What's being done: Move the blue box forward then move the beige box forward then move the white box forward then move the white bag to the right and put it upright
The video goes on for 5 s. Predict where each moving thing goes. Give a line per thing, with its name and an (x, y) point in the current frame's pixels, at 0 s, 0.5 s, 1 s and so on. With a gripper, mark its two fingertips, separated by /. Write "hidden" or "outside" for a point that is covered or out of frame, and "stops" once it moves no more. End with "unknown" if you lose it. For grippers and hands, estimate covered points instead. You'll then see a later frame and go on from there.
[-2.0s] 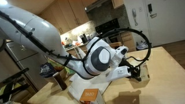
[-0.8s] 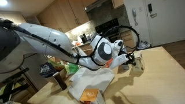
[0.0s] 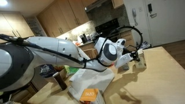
gripper: (139, 60)/(139, 60) (139, 59)/(139, 59) (135, 60)/(135, 60) (136, 58)/(136, 58) (130, 64)/(130, 64) (125, 65)/(125, 65) (125, 65)/(124, 65) (123, 69)/(123, 70) (117, 70)/(117, 70) (107, 76)/(107, 76) (107, 78)/(107, 79)

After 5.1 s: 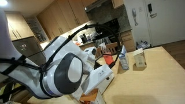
gripper: (108, 78)/(108, 78) (109, 64)/(109, 64) (99, 63)/(99, 63) (99, 63)/(99, 63) (96, 61)/(92, 67) (89, 63)/(80, 71) (95, 57)/(85, 64) (101, 51)/(91, 59) (93, 65)/(84, 71) (97, 68)/(86, 75) (98, 76)/(87, 84)

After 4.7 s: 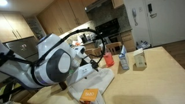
white and orange Tazo tea box: (93, 101) (93, 101) (93, 101) (92, 101) (92, 101) (92, 101) (92, 101) (92, 101) (92, 101) (93, 100) (98, 97)
gripper: (97, 70)/(87, 77) (98, 79)/(87, 86) (99, 81)/(87, 89) (97, 80)/(85, 89) (97, 77)/(86, 88) (96, 74)/(88, 85) (93, 75)/(91, 79) (89, 92)/(89, 92) (90, 99)/(90, 99) (91, 97)/(91, 98) (98, 91)/(98, 91)

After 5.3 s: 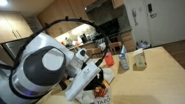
white and orange Tazo tea box: (102, 95) (104, 94) (105, 94) (103, 95) (100, 96) (98, 97) (98, 97) (98, 97) (98, 97) (102, 96) (106, 97)
gripper: (104, 86)/(104, 86) (110, 84)/(110, 84) (110, 85)/(110, 85) (100, 88)/(100, 88) (96, 89)/(95, 89) (85, 91)/(85, 91) (74, 96)/(74, 97) (78, 97)/(78, 97) (86, 91)/(86, 91) (92, 94)/(92, 94) (96, 93)/(96, 93)

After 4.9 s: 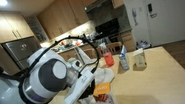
white and orange Tazo tea box: (105, 97) (109, 97) (110, 97) (110, 97) (110, 97) (110, 97) (111, 96) (115, 92) (117, 88) (121, 86) (127, 82)
gripper: (95, 93)/(95, 93) (99, 90)/(99, 90) (100, 91)/(99, 91) (96, 92)/(96, 92) (93, 97)/(93, 97) outside outside (105, 89)/(105, 89) (105, 82)/(105, 82) (110, 84)/(110, 84) (116, 78)/(116, 78)

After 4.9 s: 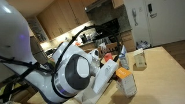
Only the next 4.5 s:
white and orange Tazo tea box: (126, 83) (128, 81) (129, 80) (128, 76) (128, 72) (127, 66) (128, 66) (128, 65) (128, 63) (127, 62)
gripper: (116, 79)/(116, 79) (117, 81)/(117, 81) (126, 88)/(125, 88) (129, 83)/(129, 83) (128, 77)/(128, 78) (125, 65)/(125, 65) (125, 65)/(125, 65) (127, 63)/(127, 63) (128, 63)/(128, 63) (127, 60)/(126, 60)

